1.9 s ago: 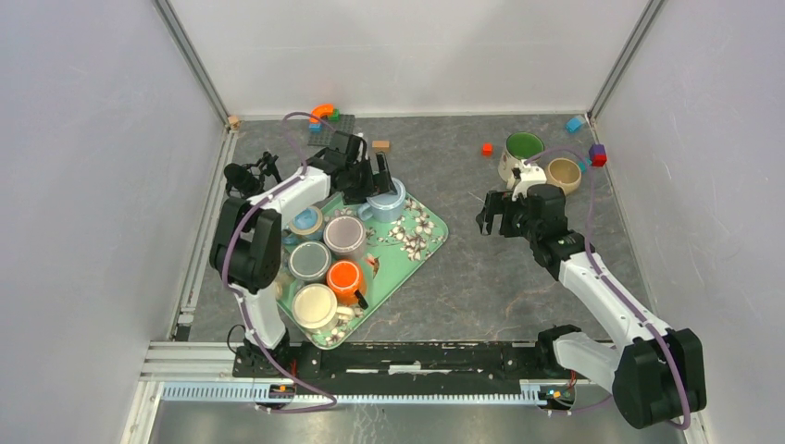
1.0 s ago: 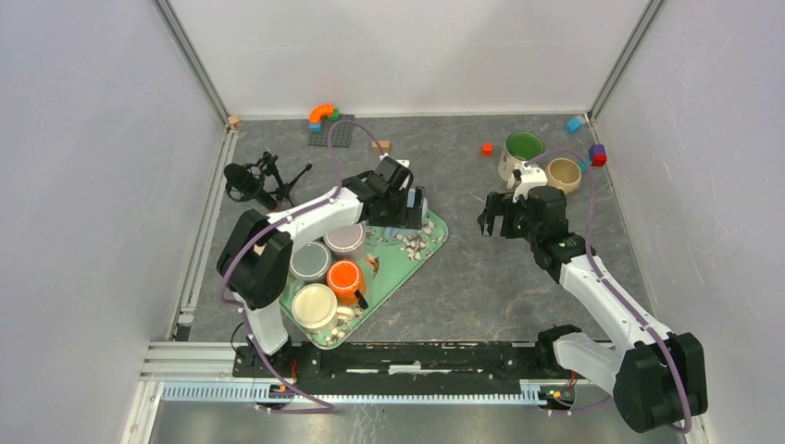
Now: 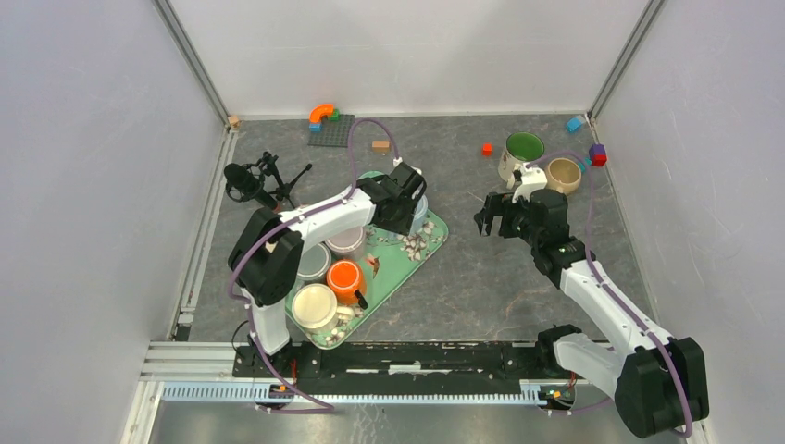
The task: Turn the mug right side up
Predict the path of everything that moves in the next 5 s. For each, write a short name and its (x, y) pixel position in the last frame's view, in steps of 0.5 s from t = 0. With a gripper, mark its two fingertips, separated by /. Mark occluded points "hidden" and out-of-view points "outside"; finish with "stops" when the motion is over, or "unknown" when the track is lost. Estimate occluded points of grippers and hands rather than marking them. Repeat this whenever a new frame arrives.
light blue mug: (410, 213) (407, 207) (405, 204) (404, 202) (404, 202) (401, 202) (410, 194) (427, 178) (441, 168) (451, 163) (456, 159)
robot's left gripper: (390, 227)/(404, 231) (389, 227)/(400, 230) (386, 228)/(395, 230) (386, 220)/(396, 223) (386, 219)/(393, 221) (387, 215)/(393, 217) (390, 206)/(396, 207) (414, 196)/(420, 196) (432, 186)/(437, 185) (443, 183)/(447, 182) (447, 181)/(452, 180)
robot's right gripper: (475, 216)/(507, 212) (468, 215)/(498, 211) (466, 216)/(496, 211) (466, 216)/(496, 212) (466, 219)/(495, 214) (463, 221)/(492, 216) (454, 222)/(479, 218) (442, 218)/(458, 215) (440, 208)/(445, 206) (441, 196)/(439, 197) (440, 191)/(437, 195)

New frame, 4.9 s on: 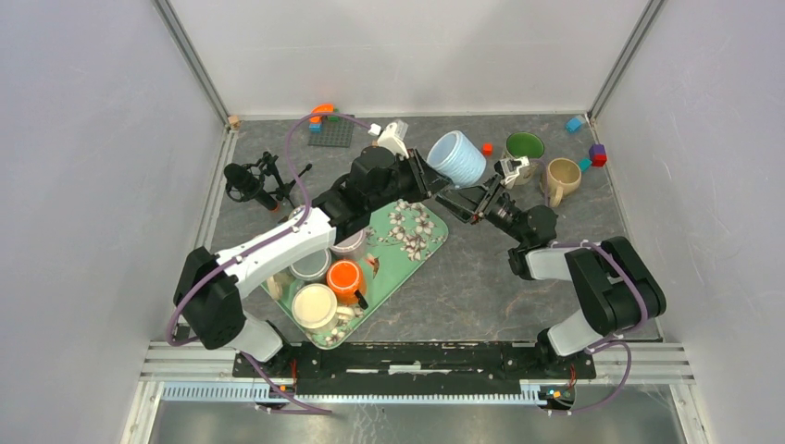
light blue mug: (456, 159) (456, 157) (456, 154) (457, 152) (459, 149) (460, 150) (457, 159) (463, 187) (467, 209) (468, 195) (468, 182)
robot's left gripper: (447, 182)/(452, 181) (447, 181)/(452, 180) (447, 180)/(452, 179) (448, 176)/(452, 175) (451, 173)/(454, 172) (450, 181)/(463, 178) (440, 190)/(461, 185) (430, 200)/(453, 196) (417, 204)/(442, 203) (408, 223)/(435, 222) (395, 229)/(422, 230)
robot's right gripper: (440, 192)/(437, 196) (440, 191)/(437, 195) (441, 191)/(438, 193) (441, 187)/(438, 190) (444, 184)/(441, 186) (443, 189)/(444, 189) (450, 191)/(454, 191) (464, 196)/(470, 196) (472, 193)/(477, 192) (472, 165)/(478, 164) (472, 167)/(478, 166)

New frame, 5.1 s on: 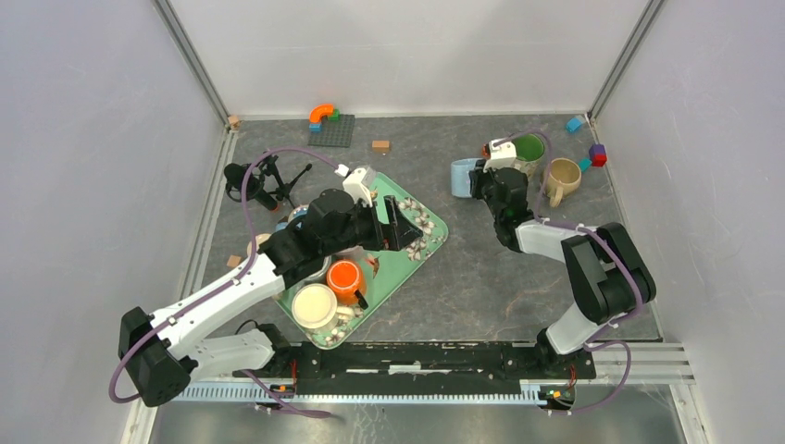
light blue mug: (469, 178) (470, 182) (469, 186) (466, 187) (460, 168) (461, 153) stops
orange mug: (347, 282) (347, 282) (347, 282) (347, 282) (347, 282) (347, 282) (347, 282) (347, 282) (349, 282) (358, 278) (379, 263)
robot's left gripper: (394, 230)/(421, 232) (392, 230)/(420, 231) (394, 230)/(422, 231) (396, 228)/(423, 230) (394, 228)/(421, 229) (385, 230)/(413, 230) (361, 240)/(392, 238) (329, 267)/(363, 260) (325, 281)/(358, 273) (340, 277)/(372, 269) (362, 262)/(394, 254)
robot's right gripper: (473, 170)/(479, 170) (474, 179)/(480, 178) (470, 191)/(479, 190) (466, 200)/(480, 199) (454, 178)/(474, 179) (460, 161)/(485, 164) (455, 164)/(484, 165) (452, 194)/(482, 193) (439, 210)/(469, 206) (435, 213)/(464, 208) (436, 220)/(465, 212)

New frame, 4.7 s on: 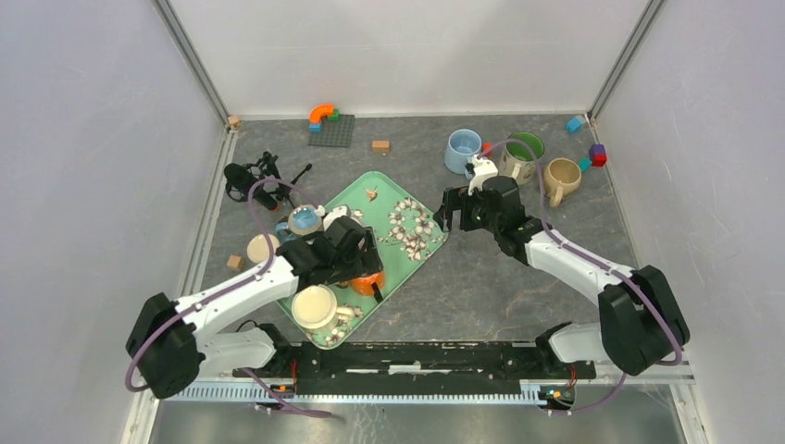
orange mug: (365, 275) (391, 253) (407, 237) (410, 231) (410, 230) (409, 229) (407, 214) (405, 183) (395, 164) (386, 150) (387, 149)
robot's left gripper: (348, 273)/(380, 265) (377, 251)/(408, 242) (393, 232)/(423, 222) (381, 209)/(409, 199) (363, 199)/(392, 191) (357, 213)/(386, 204) (363, 217)/(389, 210) (376, 214)/(397, 206) (392, 197)/(405, 188) (400, 190)/(404, 184) (400, 185)/(402, 182)
robot's right gripper: (434, 216)/(463, 210) (438, 224)/(467, 215) (435, 241)/(464, 230) (418, 248)/(444, 235) (412, 245)/(428, 237) (415, 243)/(420, 241) (414, 238)/(418, 236) (412, 199)/(415, 199) (396, 175)/(398, 175) stops

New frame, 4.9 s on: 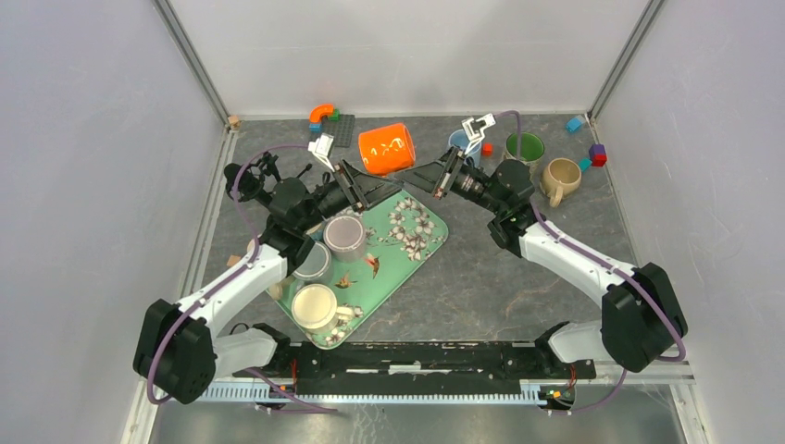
orange mug: (386, 150) (390, 148) (397, 154) (416, 159) (430, 154) (428, 150) stops
robot's left gripper: (400, 186)/(402, 183) (401, 180)/(402, 180) (402, 187)/(404, 186) (419, 193)/(422, 191) (427, 180)/(432, 179) (427, 170)/(431, 170) (419, 165)/(424, 165) (417, 165)/(426, 164) (410, 165)/(434, 165) (392, 163)/(424, 163) (349, 217)/(381, 218)
robot's right gripper: (397, 173)/(398, 173) (399, 172)/(400, 173) (401, 181)/(409, 179) (432, 186)/(461, 181) (465, 189)/(501, 183) (476, 193)/(514, 187) (472, 195)/(509, 187) (469, 194)/(505, 186) (469, 194)/(505, 186) (467, 197)/(502, 189) (453, 210)/(485, 200)

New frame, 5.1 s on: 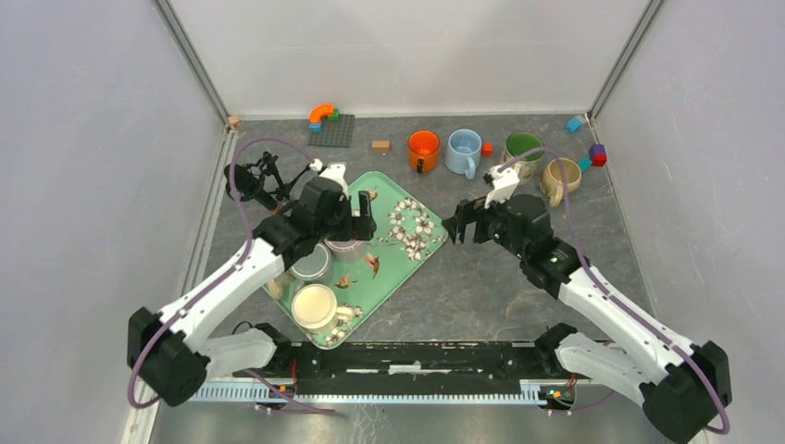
cream mug: (316, 308) (316, 308) (316, 308) (316, 308) (314, 308) (315, 308) (340, 304) (371, 276) (390, 234) (407, 192) (394, 165)
robot's left gripper: (341, 225)/(374, 225) (318, 227)/(352, 224) (301, 209)/(336, 204) (285, 203)/(321, 195) (286, 202)/(322, 194) (290, 201)/(327, 193) (298, 196)/(334, 189) (314, 196)/(349, 190) (345, 197)/(376, 195) (368, 210)/(394, 207) (397, 219)/(415, 214)
robot's right gripper: (442, 222)/(472, 211) (392, 294)/(410, 264) (348, 319)/(354, 286) (339, 322)/(341, 298) (336, 317)/(338, 299) (340, 310)/(340, 304) (366, 308)/(367, 302) (395, 285)/(397, 280) (411, 246)/(415, 242) (417, 210)/(421, 209) (404, 190)/(407, 189)

